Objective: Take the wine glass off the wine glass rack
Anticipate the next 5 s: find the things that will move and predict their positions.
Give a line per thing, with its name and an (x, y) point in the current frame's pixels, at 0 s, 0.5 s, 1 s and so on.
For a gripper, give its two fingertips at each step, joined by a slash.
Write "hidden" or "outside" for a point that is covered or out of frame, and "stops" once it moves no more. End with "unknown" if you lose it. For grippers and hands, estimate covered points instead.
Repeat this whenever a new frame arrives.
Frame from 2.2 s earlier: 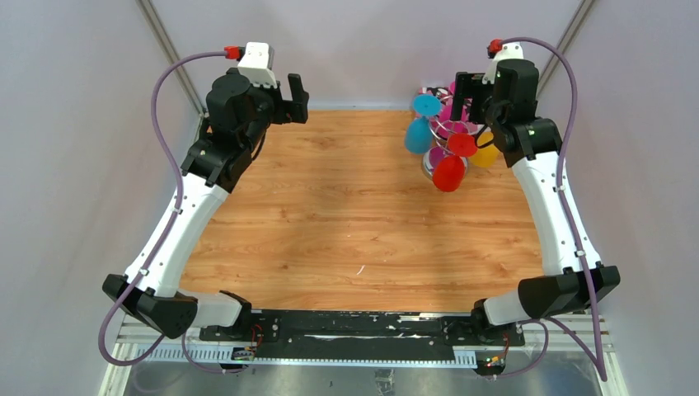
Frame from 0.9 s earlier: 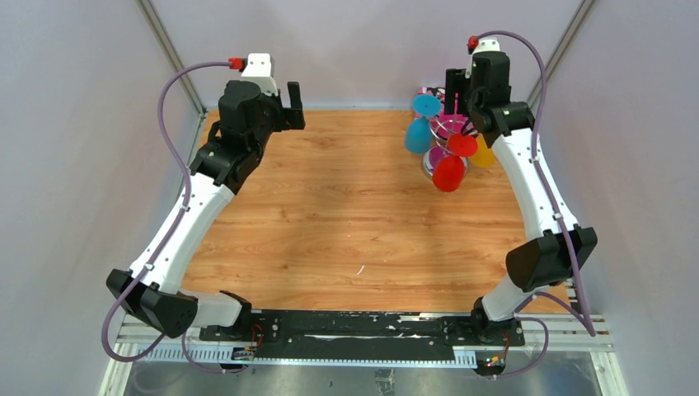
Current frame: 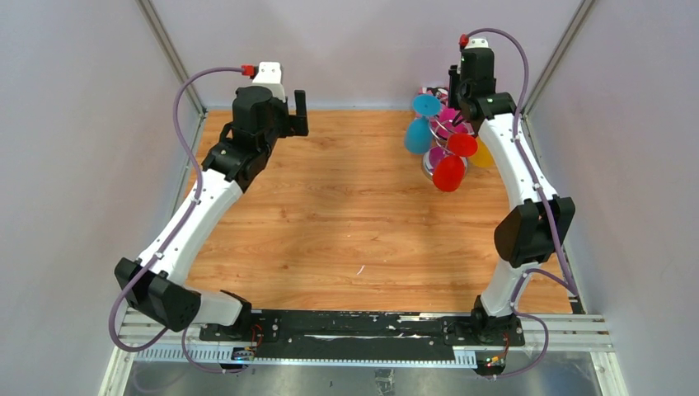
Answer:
chrome wire glass rack: (448, 142) (448, 142) (448, 142) (447, 144) (447, 144) (447, 144) (445, 144) (423, 149) (401, 154) (378, 159) (356, 166)
pink wine glass: (450, 112) (450, 111) (451, 110) (450, 109) (449, 109) (449, 109) (447, 109) (422, 114) (396, 119) (370, 125) (344, 136)
blue wine glass: (422, 126) (422, 126) (422, 126) (420, 129) (419, 129) (419, 129) (418, 130) (395, 139) (372, 147) (348, 156) (327, 171)
red wine glass: (453, 164) (453, 164) (453, 164) (455, 165) (455, 164) (455, 164) (454, 166) (435, 171) (415, 175) (396, 181) (377, 192)
yellow wine glass: (486, 142) (486, 142) (486, 142) (486, 142) (486, 142) (486, 142) (485, 142) (461, 142) (438, 141) (414, 142) (391, 148)
robot's left gripper: (266, 111)/(303, 112) (269, 113)/(305, 114) (272, 115)/(308, 117) (273, 115)/(308, 117) (273, 115)/(308, 117) (274, 117)/(309, 119) (273, 118)/(308, 120) (270, 118)/(305, 119) (261, 119)/(297, 119) (252, 121)/(288, 119) (246, 121)/(283, 118)
robot's right gripper: (456, 96)/(466, 96) (461, 95)/(466, 95) (459, 95)/(464, 95) (459, 99)/(464, 99) (450, 93)/(465, 93) (455, 93)/(459, 93) (453, 95)/(457, 95) (440, 98)/(445, 97) (401, 103)/(405, 102) (376, 112)/(380, 110) (349, 125)/(353, 123)

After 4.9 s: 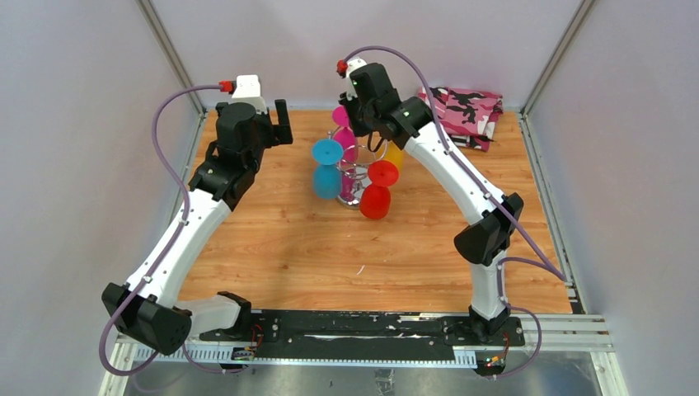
robot's left gripper: (246, 121)/(284, 118) (246, 121)/(283, 118) (246, 121)/(283, 118) (248, 120)/(286, 117) (256, 100)/(281, 91) (296, 106)/(308, 97) (325, 115)/(335, 109) (329, 110)/(335, 106) (328, 113)/(335, 109) (331, 115)/(334, 113) (335, 113)/(335, 113)
robot's right gripper: (352, 123)/(356, 122) (347, 126)/(351, 124) (341, 121)/(350, 116) (350, 114)/(383, 100) (392, 117)/(431, 105) (403, 117)/(443, 107) stops

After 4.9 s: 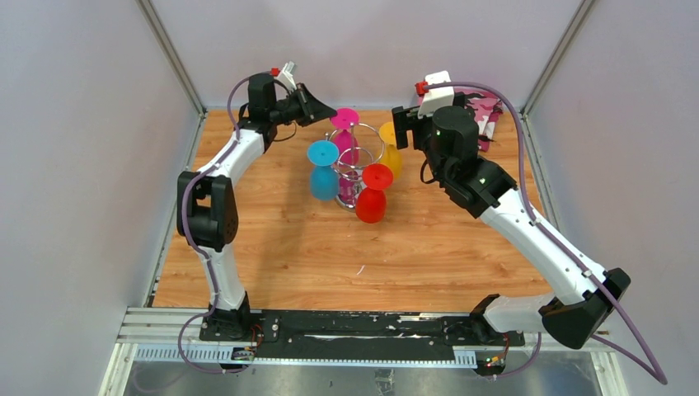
pink wine glass: (345, 137) (344, 136) (344, 136) (344, 136) (344, 136) (344, 136) (344, 136) (342, 134) (339, 131) (337, 132) (331, 127)
robot's left gripper: (336, 113)/(336, 113) (334, 112)/(334, 112) (333, 112)/(333, 111) (331, 105)/(332, 103) (331, 108)/(333, 103) (339, 109)/(341, 105) (341, 110)/(341, 109) (338, 110)/(338, 109) (333, 106)/(333, 105) (332, 107)/(332, 106) (324, 102)/(324, 102)
robot's right gripper: (402, 119)/(440, 110) (394, 123)/(429, 113) (391, 124)/(427, 114) (391, 125)/(426, 115) (400, 123)/(435, 115) (403, 122)/(436, 117) (404, 125)/(436, 121) stops

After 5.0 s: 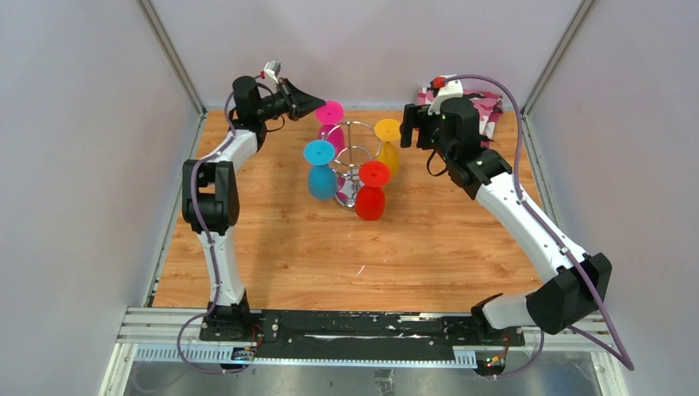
pink wine glass: (331, 128) (331, 104) (333, 83) (338, 85) (343, 100) (348, 115) (354, 110) (362, 104) (374, 105) (391, 105) (444, 81)
robot's left gripper: (324, 102)/(324, 102) (322, 78)/(322, 77) (317, 58)/(317, 58) (305, 54)/(305, 54) (316, 113)/(316, 114) (318, 119)/(317, 119) (322, 109)/(322, 109) (308, 87)/(308, 87) (309, 84)/(309, 84) (304, 50)/(304, 50) (305, 72)/(306, 72)
robot's right gripper: (402, 126)/(433, 123) (401, 127)/(432, 123) (406, 126)/(436, 125) (412, 125)/(437, 124) (409, 115)/(413, 100) (388, 113)/(382, 98) (366, 115)/(355, 103) (374, 120)/(366, 109) (371, 111)/(370, 111) (394, 114)/(394, 114) (438, 89)/(439, 89)

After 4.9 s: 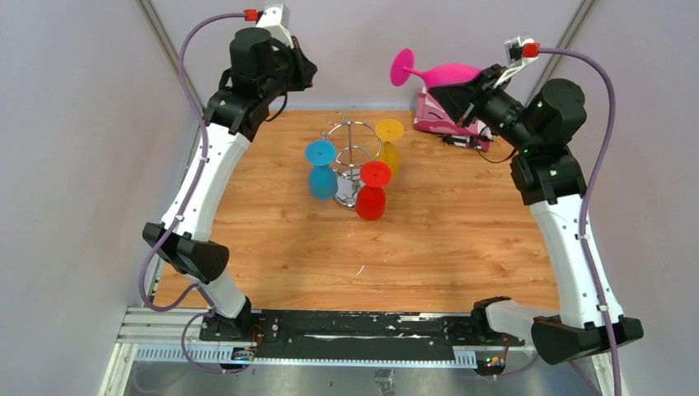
pink wine glass: (440, 77) (472, 116) (463, 142) (462, 152) stops
robot's left gripper: (313, 66)/(313, 66) (269, 126)/(270, 126) (267, 125)/(267, 125) (273, 124)/(273, 124) (276, 123)/(277, 123) (279, 124)/(279, 124) (279, 125)/(280, 125) (284, 127)/(285, 127) (282, 122)/(294, 120) (300, 135)/(307, 132) (303, 146)/(310, 142)
robot's right gripper: (432, 87)/(433, 87) (471, 116)/(472, 116) (451, 140)/(452, 140) (449, 155)/(450, 154) (454, 159)/(455, 158) (451, 160)/(458, 158) (452, 153)/(465, 150) (459, 124)/(476, 120) (452, 115)/(472, 111) (444, 114)/(464, 110) (437, 116)/(455, 112)

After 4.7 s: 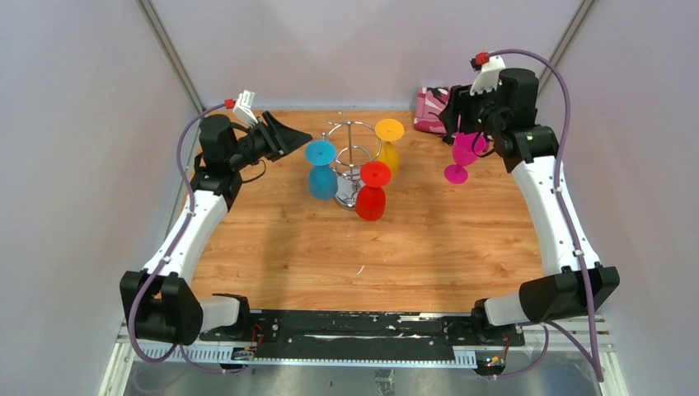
robot's left gripper: (304, 139)/(311, 136) (302, 147)/(309, 144) (304, 153)/(309, 150) (306, 153)/(309, 152) (307, 153)/(308, 152) (308, 156)/(309, 154) (309, 159)/(311, 156) (309, 157)/(309, 157) (305, 156)/(305, 156) (297, 156)/(297, 155) (293, 157)/(293, 157)
robot's right gripper: (439, 115)/(458, 111) (436, 117)/(454, 113) (436, 115)/(454, 111) (436, 115)/(453, 111) (435, 114)/(452, 110) (434, 114)/(451, 110) (433, 115)/(449, 111) (433, 115)/(449, 111) (431, 114)/(446, 111) stops

